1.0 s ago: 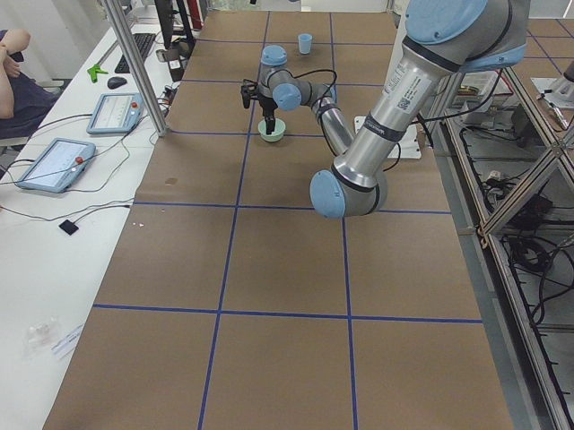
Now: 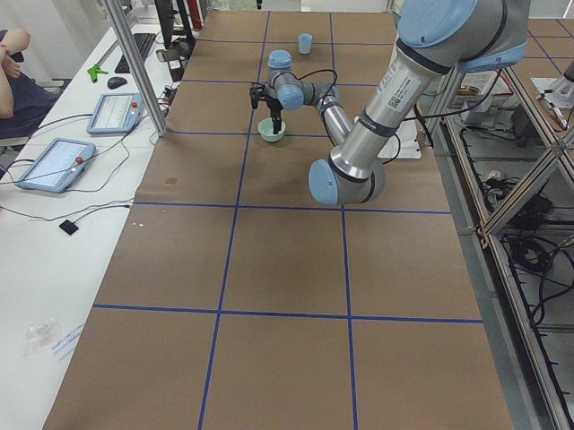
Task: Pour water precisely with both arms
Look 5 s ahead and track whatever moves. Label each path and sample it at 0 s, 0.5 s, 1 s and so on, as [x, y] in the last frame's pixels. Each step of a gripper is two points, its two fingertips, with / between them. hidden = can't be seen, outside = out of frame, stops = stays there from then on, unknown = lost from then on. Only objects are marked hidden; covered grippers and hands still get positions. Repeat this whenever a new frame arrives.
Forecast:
light green bowl: [272, 130] [272, 130] [271, 130] [271, 130] [270, 131] [270, 145] [269, 162] [269, 178] [267, 202] [266, 226] [266, 256]
robot's left gripper: [275, 134]/[273, 119] [275, 137]/[273, 121] [273, 142]/[271, 127] [272, 145]/[271, 135] [272, 140]/[272, 139] [269, 134]/[268, 133] [258, 142]/[258, 142] [270, 185]/[270, 184] [273, 213]/[273, 213] [267, 235]/[267, 234] [265, 269]/[265, 269]

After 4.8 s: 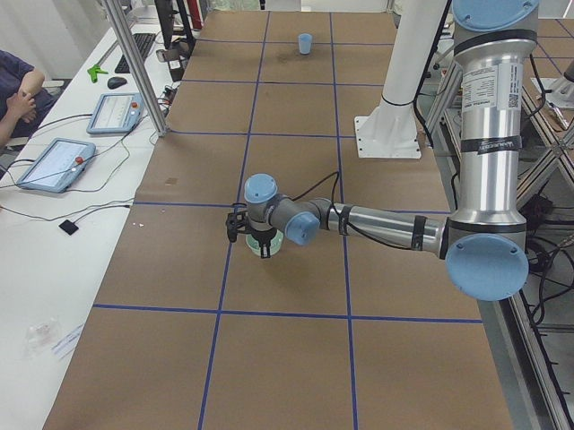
light green bowl: [265, 241] [269, 277] [270, 283] [271, 286] stops
robot's left gripper: [266, 254]/[266, 253] [269, 290]/[269, 289] [273, 305]/[273, 305] [272, 301]/[272, 299] [271, 307]/[271, 285] [248, 295]/[249, 267] [228, 276]/[236, 250] [237, 284]/[244, 255] [250, 293]/[254, 263] [254, 292]/[257, 261] [256, 303]/[259, 272]
robot's right gripper: [264, 12]/[262, 3] [264, 12]/[262, 3] [264, 13]/[262, 3] [264, 13]/[262, 3] [264, 13]/[262, 3] [267, 13]/[265, 4] [274, 16]/[273, 7] [286, 15]/[285, 7] stops

